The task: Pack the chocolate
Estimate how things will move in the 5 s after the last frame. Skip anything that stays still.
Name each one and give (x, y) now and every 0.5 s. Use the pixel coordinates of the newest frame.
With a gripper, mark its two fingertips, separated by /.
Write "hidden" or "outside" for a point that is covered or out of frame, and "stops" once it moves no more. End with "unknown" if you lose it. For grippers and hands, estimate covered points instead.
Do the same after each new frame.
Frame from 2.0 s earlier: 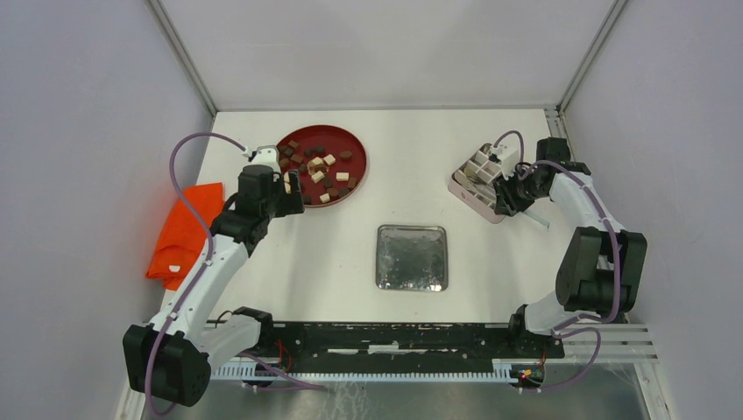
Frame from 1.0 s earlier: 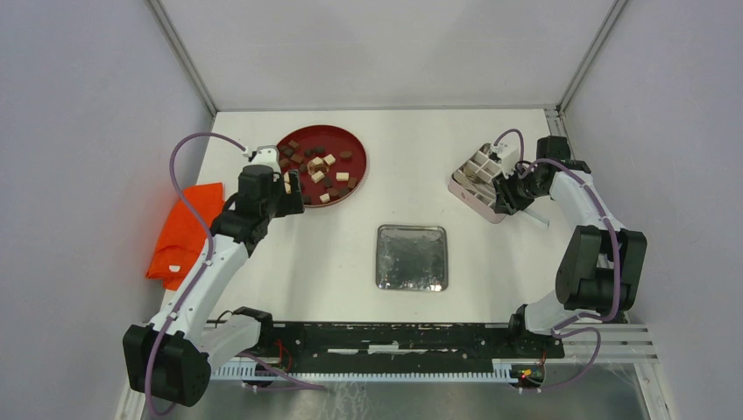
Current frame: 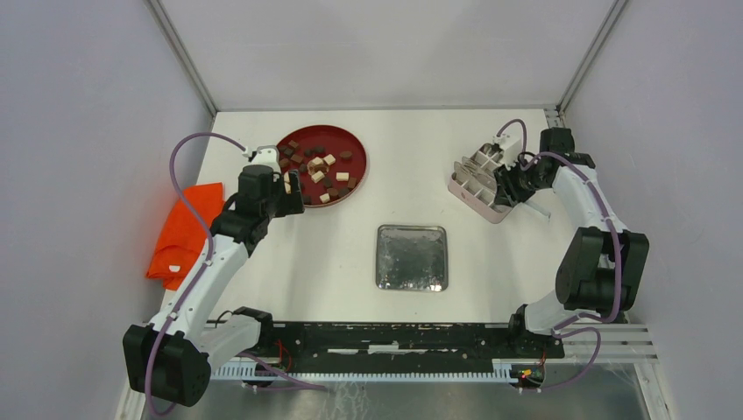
metal tongs: (505, 190) (442, 179) (392, 169) (388, 173) (386, 175) (384, 175) (382, 175) (381, 173) (379, 170) (378, 168) (415, 169)
white chocolate piece: (342, 176) (342, 176) (342, 176) (342, 176) (342, 176) (342, 176) (342, 176) (340, 172) (337, 167) (334, 162) (369, 155)
robot's right gripper: (496, 201)/(503, 194) (448, 180)/(454, 171) (390, 181)/(393, 171) (386, 183)/(390, 174) (385, 185)/(388, 176) (385, 190)/(389, 180) (383, 188)/(387, 178) (382, 188)/(385, 179) (382, 187)/(385, 179) (378, 182)/(381, 174) (403, 178)/(407, 170)

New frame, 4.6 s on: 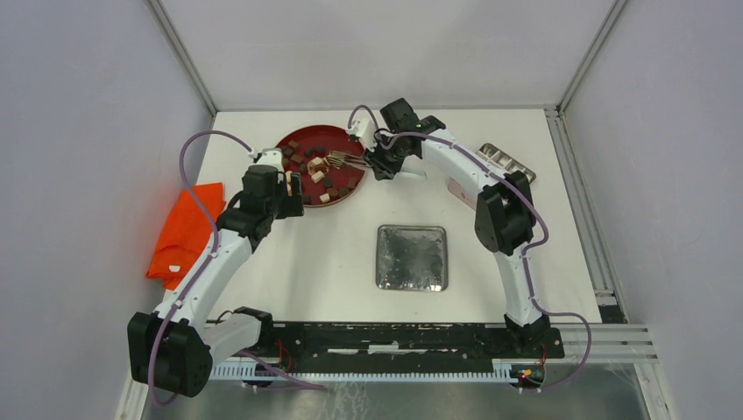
metal tongs: (377, 167) (440, 171) (499, 180) (512, 185) (509, 187) (508, 188) (509, 187) (506, 185) (487, 177) (447, 178) (413, 177)
white chocolate piece: (333, 160) (395, 153) (460, 155) (475, 160) (472, 163) (470, 165) (470, 165) (470, 168) hidden hidden hidden
robot's left gripper: (268, 202)/(298, 201) (267, 201)/(297, 199) (268, 199)/(298, 198) (268, 199)/(298, 198) (268, 199)/(298, 198) (268, 199)/(298, 198) (268, 199)/(298, 198) (268, 199)/(298, 198) (270, 199)/(299, 198) (290, 195)/(314, 186) (282, 192)/(300, 179)
robot's right gripper: (377, 177)/(380, 170) (429, 176)/(433, 168) (501, 192)/(509, 187) (502, 197)/(510, 193) (500, 200)/(507, 195) (500, 197)/(507, 193) (501, 197)/(507, 192) (500, 196)/(508, 190) (497, 185)/(504, 180) (444, 189)/(449, 181) (411, 189)/(415, 180)

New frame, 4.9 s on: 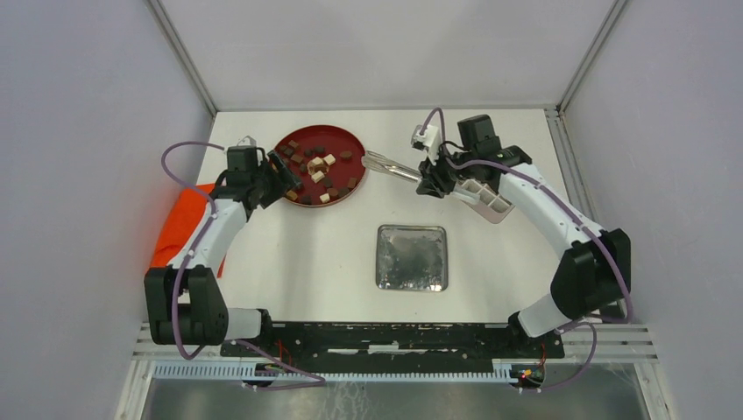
metal tongs: (419, 179) (375, 164) (374, 168) (373, 171) (370, 173) (367, 173) (365, 173) (365, 172) (369, 169) (409, 166) (474, 161)
white chocolate piece: (330, 159) (330, 159) (330, 159) (330, 159) (330, 159) (330, 159) (330, 159) (330, 158) (330, 156) (369, 146) (436, 131)
robot's left gripper: (282, 193)/(300, 180) (267, 197)/(293, 186) (258, 210)/(288, 200) stops
robot's right gripper: (417, 190)/(421, 182) (375, 174)/(379, 166) (374, 179)/(378, 171) (371, 181)/(377, 172) (367, 183)/(373, 174) (365, 183)/(371, 174) (362, 180)/(367, 173) (362, 181)/(367, 174) (365, 175)/(370, 167) (392, 177)/(397, 169) (467, 170)/(475, 163)

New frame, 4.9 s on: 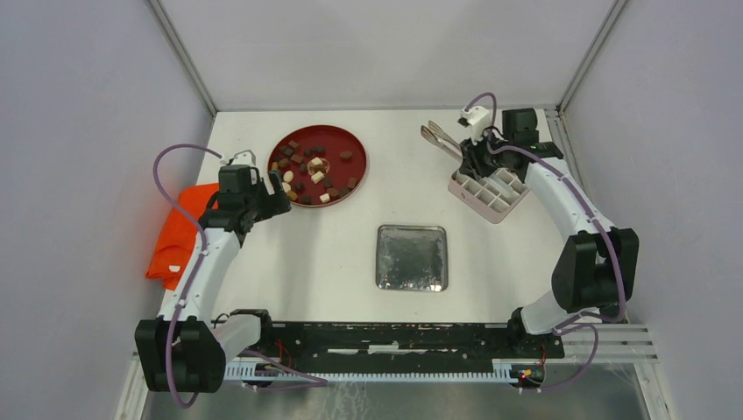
metal tongs: (469, 161) (507, 158) (519, 165) (521, 170) stops
compartment box with white dividers: (491, 183) (491, 183) (491, 183) (491, 183) (491, 183) (491, 183) (491, 183) (490, 186) (487, 193) (473, 196) (469, 188)
white chocolate piece: (430, 132) (475, 126) (487, 134) stops
robot's left gripper: (257, 210)/(287, 201) (258, 210)/(287, 201) (258, 210)/(287, 201) (263, 210)/(292, 201) (375, 200)/(396, 193) (456, 202)/(470, 193) (456, 200)/(471, 189) (459, 200)/(470, 191) (452, 198)/(456, 195) (437, 196)/(437, 196) (431, 179)/(432, 179)
robot's right gripper: (460, 169)/(468, 163) (505, 166)/(513, 162) (511, 176)/(519, 172) (511, 181)/(520, 176) (512, 178)/(521, 174) (518, 177)/(526, 173) (517, 178)/(525, 174) (515, 183)/(523, 179) stops

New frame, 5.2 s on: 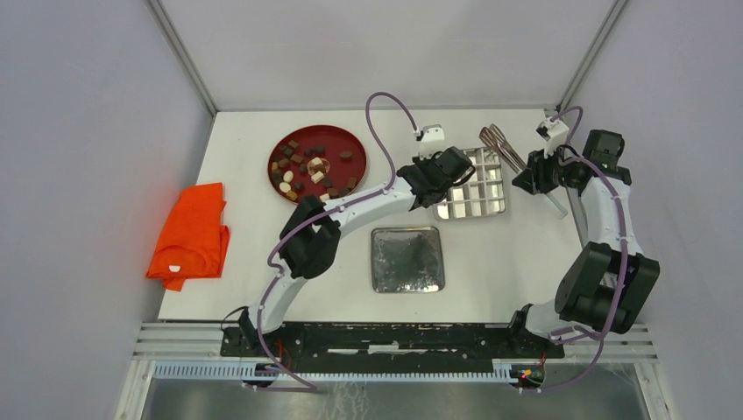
metal tongs: (526, 171) (535, 155) (537, 159) (537, 162) (536, 169) (531, 183) (523, 194) (518, 197) stops
compartment box with white dividers: (469, 184) (465, 185) (479, 180) (475, 187) (470, 191) (473, 193) (470, 202) stops
white chocolate piece: (490, 135) (500, 114) (501, 117) (500, 121) (497, 130) (491, 149) (484, 165) (479, 171) stops
robot's left gripper: (433, 175)/(433, 175) (431, 175)/(431, 175) (443, 167)/(443, 167) (433, 179)/(433, 179) (439, 165)/(439, 165) (435, 187)/(435, 187) (432, 192)/(443, 190) (428, 186)/(442, 184) (417, 184)/(431, 183) (397, 197)/(410, 196) (398, 209)/(411, 209)
robot's right gripper: (514, 180)/(522, 176) (524, 162)/(533, 156) (527, 166)/(535, 161) (526, 172)/(534, 166) (524, 175)/(533, 170) (523, 189)/(530, 184) (512, 207)/(519, 202) stops

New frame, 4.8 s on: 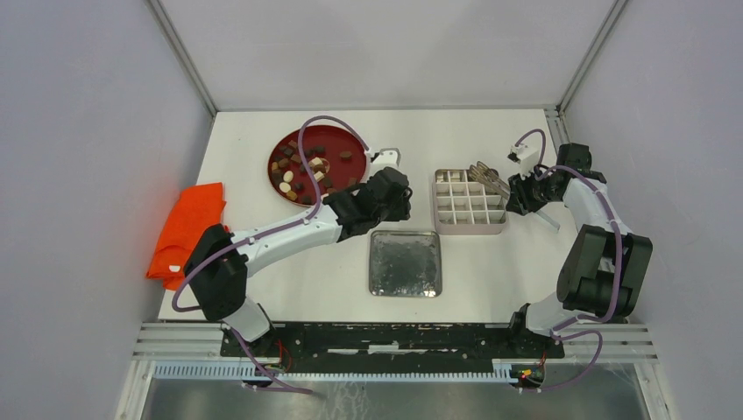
metal tongs: (515, 197) (514, 197) (491, 174) (394, 174) (372, 173) (370, 173) (367, 174) (365, 174) (362, 175) (359, 176) (355, 178)
robot's left gripper: (396, 206)/(409, 206) (400, 209)/(412, 209) (369, 179)/(388, 177) (294, 167)/(328, 166) (263, 191)/(299, 189) (256, 198)/(292, 198) stops
robot's right gripper: (507, 207)/(515, 202) (507, 208)/(515, 202) (482, 186)/(488, 179) (385, 182)/(388, 173) (371, 188)/(375, 180) (369, 183)/(373, 175) (366, 184)/(370, 176) (363, 186)/(367, 177) (358, 188)/(361, 180) (356, 187)/(360, 178) (352, 189)/(355, 181)

